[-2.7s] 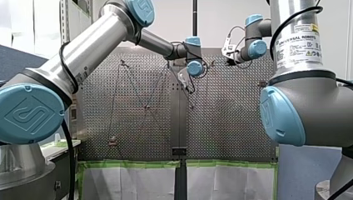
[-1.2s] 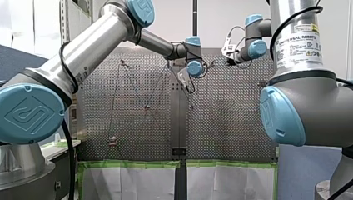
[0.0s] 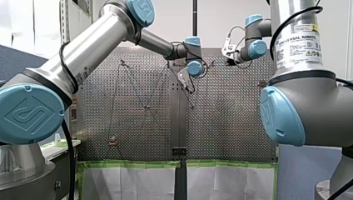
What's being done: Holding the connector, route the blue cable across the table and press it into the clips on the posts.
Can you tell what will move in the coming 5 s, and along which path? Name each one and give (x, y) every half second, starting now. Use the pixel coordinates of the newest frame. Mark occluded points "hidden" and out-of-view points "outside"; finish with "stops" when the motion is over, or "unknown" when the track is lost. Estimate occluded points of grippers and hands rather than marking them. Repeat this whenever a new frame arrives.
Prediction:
robot's left gripper: (201, 68) (202, 73) (202, 76) (202, 76) (204, 74) (209, 63) (200, 57) (206, 41) (200, 37) (194, 49) (198, 74)

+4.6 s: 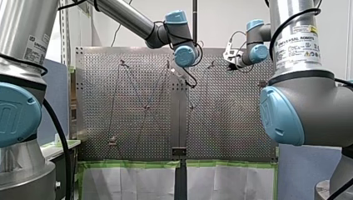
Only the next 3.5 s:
robot's left gripper: (193, 52) (198, 81) (189, 113) (177, 141) (172, 148) stops

